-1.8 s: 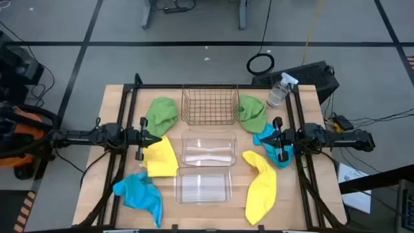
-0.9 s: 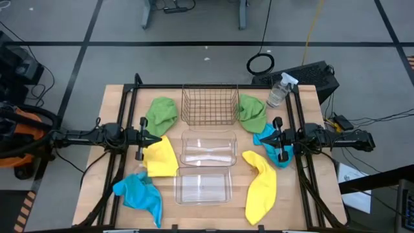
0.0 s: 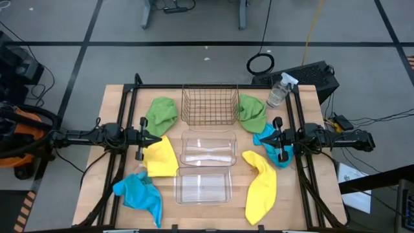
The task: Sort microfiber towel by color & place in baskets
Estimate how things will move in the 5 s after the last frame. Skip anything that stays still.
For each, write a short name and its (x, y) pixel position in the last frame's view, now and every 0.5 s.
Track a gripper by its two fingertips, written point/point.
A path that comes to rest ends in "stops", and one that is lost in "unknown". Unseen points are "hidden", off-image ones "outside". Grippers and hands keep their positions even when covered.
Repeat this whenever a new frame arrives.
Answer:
robot's left gripper: (162, 140)/(162, 141) (162, 140)/(162, 141) (162, 140)/(162, 141) (162, 140)/(162, 141) (162, 140)/(162, 141) (162, 140)/(162, 140) (158, 131)/(158, 132) (150, 118)/(150, 119) (164, 115)/(164, 116) (182, 124)/(182, 125) (191, 137)/(191, 138)
robot's right gripper: (259, 140)/(259, 140) (259, 140)/(259, 140) (259, 140)/(259, 140) (259, 140)/(259, 140) (259, 140)/(259, 140) (260, 140)/(260, 140) (260, 140)/(260, 140) (259, 140)/(259, 140) (258, 141)/(258, 141) (260, 140)/(260, 140) (282, 123)/(282, 123)

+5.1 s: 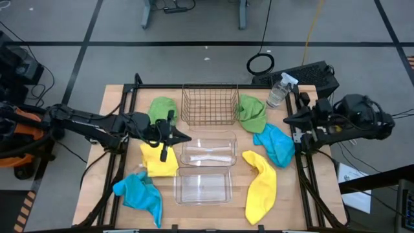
robot's left gripper: (192, 138)/(192, 139) (194, 141)/(194, 142) (179, 153)/(179, 154) (160, 176)/(160, 177) (163, 175)/(163, 179) (160, 161)/(162, 174) (159, 157)/(161, 169) (158, 159)/(160, 170) (156, 160)/(158, 169) (158, 163)/(158, 164) (157, 157)/(157, 158)
robot's right gripper: (280, 122)/(280, 122) (255, 137)/(255, 137) (253, 153)/(253, 153) (254, 153)/(254, 153) (253, 166)/(253, 166) (253, 173)/(253, 173) (254, 177)/(254, 177) (254, 177)/(254, 177) (254, 177)/(254, 177) (254, 177)/(254, 177) (247, 179)/(247, 179)

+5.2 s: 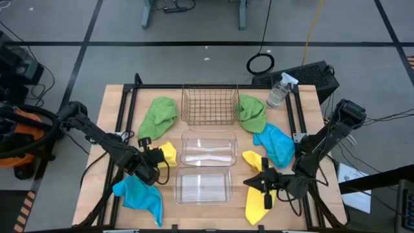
yellow microfiber towel: (162, 155) (172, 159) (183, 171) (185, 174) (186, 177) (191, 183) (195, 191) (196, 195) stops
robot's left gripper: (158, 157)/(158, 158) (170, 159)/(170, 161) (178, 173)/(178, 175) (181, 176)/(180, 178) (181, 174)/(180, 184) (184, 175)/(182, 196) (196, 186)/(193, 203) (193, 194)/(191, 205) (193, 195)/(193, 197) stops
robot's right gripper: (243, 182)/(243, 182) (213, 190)/(213, 181) (188, 196)/(194, 174) (186, 184)/(190, 171) (189, 180)/(190, 179) (197, 189)/(197, 189) (200, 193)/(200, 193) (202, 196)/(202, 196) (205, 197)/(206, 191) (217, 206)/(220, 193) (211, 200)/(212, 191)

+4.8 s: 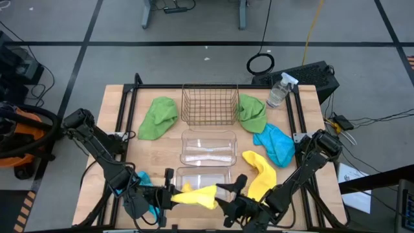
yellow microfiber towel: (197, 195) (199, 194) (200, 196) (200, 197) (202, 197) (202, 199) (202, 201) (202, 205) (205, 205) (210, 202) (214, 198)
robot's left gripper: (191, 197)/(191, 199) (194, 191)/(194, 194) (195, 189)/(195, 191) (195, 192)/(194, 195) (199, 198)/(199, 200) (198, 203)/(197, 205) (198, 204)/(198, 206) (199, 206)/(198, 208) (200, 205)/(200, 208) (199, 201)/(197, 212) (194, 183)/(195, 198)
robot's right gripper: (213, 197)/(216, 185) (211, 201)/(211, 201) (209, 216)/(209, 211) (209, 210)/(209, 205) (209, 206)/(210, 200) (215, 203)/(217, 198) (218, 207)/(223, 194) (212, 212)/(215, 198) (212, 213)/(213, 209) (217, 203)/(217, 203) (229, 197)/(229, 197)

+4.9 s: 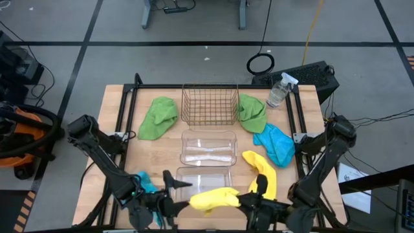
yellow microfiber towel: (215, 199) (212, 192) (211, 188) (211, 189) (212, 191) (213, 190) (214, 191) (214, 195) (215, 195) (218, 191) (220, 189)
robot's left gripper: (193, 185)/(194, 201) (204, 177)/(207, 188) (204, 181)/(208, 193) (204, 188)/(208, 202) (202, 187)/(207, 203) (204, 185)/(208, 201) (206, 194)/(206, 196) (204, 198)/(204, 199) (202, 200)/(203, 201) (209, 192)/(209, 193) (211, 190)/(211, 191)
robot's right gripper: (228, 199)/(228, 198) (226, 189)/(226, 188) (225, 187)/(225, 187) (225, 185)/(225, 185) (225, 185)/(225, 184) (226, 184)/(226, 184) (226, 185)/(226, 184) (228, 203)/(229, 194) (242, 214)/(243, 196) (226, 207)/(233, 194) (223, 200)/(233, 186)

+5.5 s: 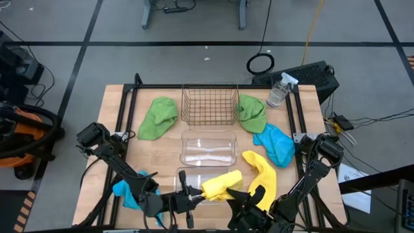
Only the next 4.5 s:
yellow microfiber towel: (222, 186) (224, 190) (224, 190) (224, 194) (224, 194) (224, 194) (224, 195) (223, 197) (223, 203) (224, 206)
robot's left gripper: (212, 193)/(212, 194) (213, 195)/(213, 196) (213, 195)/(213, 196) (215, 201)/(215, 202) (215, 198)/(214, 199) (214, 201)/(214, 201) (217, 194)/(217, 195) (205, 187)/(207, 201) (199, 182)/(204, 200) (222, 191)/(221, 212)
robot's right gripper: (225, 192)/(227, 189) (227, 197)/(230, 192) (223, 196)/(231, 186) (223, 196)/(230, 186) (223, 196)/(231, 186) (219, 196)/(225, 186) (222, 191)/(223, 190) (224, 197)/(224, 197) (231, 201)/(231, 201) (227, 204)/(227, 203)

